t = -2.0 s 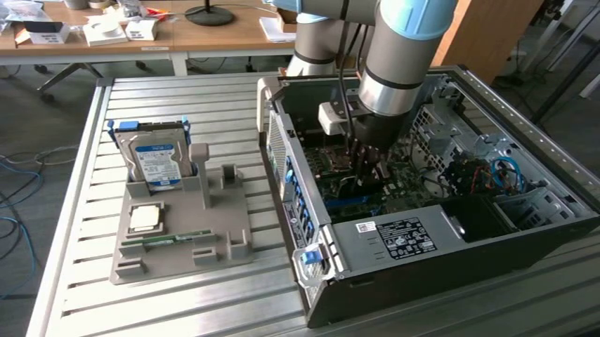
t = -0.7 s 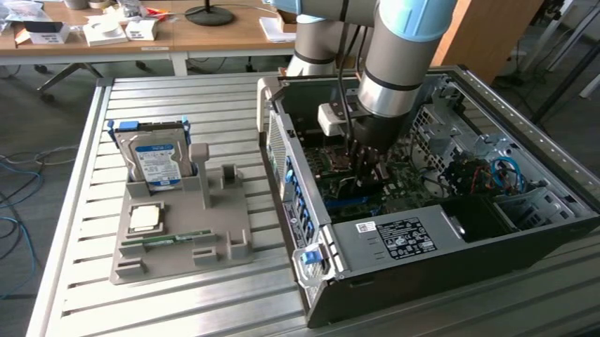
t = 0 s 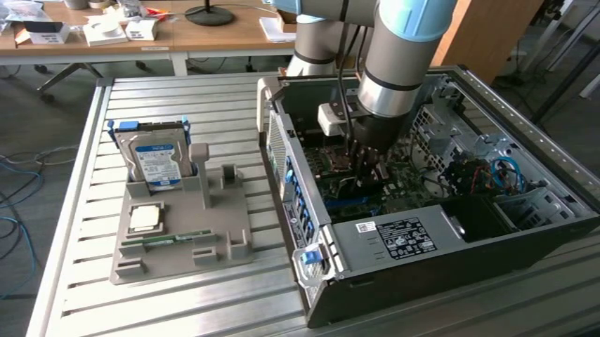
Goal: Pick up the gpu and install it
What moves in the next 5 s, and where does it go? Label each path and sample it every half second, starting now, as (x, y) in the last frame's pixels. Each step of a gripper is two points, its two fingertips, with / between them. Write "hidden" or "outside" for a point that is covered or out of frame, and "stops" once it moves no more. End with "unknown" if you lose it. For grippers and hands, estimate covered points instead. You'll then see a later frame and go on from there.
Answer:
gripper: (354, 181)/(358, 188) (354, 181)/(358, 189) (354, 182)/(358, 189) (354, 181)/(358, 189) (353, 180)/(358, 190) (354, 179)/(359, 189) (355, 174)/(360, 184) (358, 168)/(363, 178) (360, 160)/(366, 171) (362, 155)/(368, 165) (364, 148)/(370, 159)

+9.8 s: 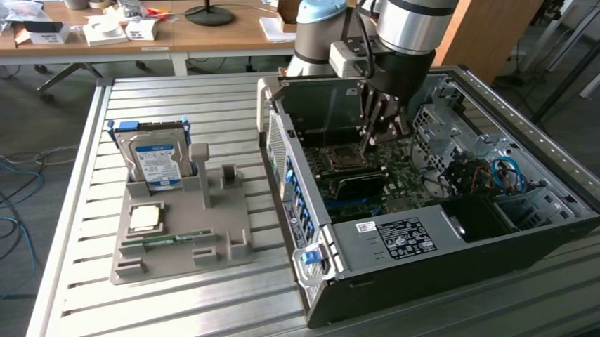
gripper: (368, 149)/(369, 149) (367, 152)/(367, 153) (366, 155)/(366, 156) (366, 156)/(366, 156) (364, 155)/(364, 155) (361, 156)/(362, 156) (360, 158)/(361, 159) (359, 162)/(359, 162) (359, 164)/(359, 164) stops

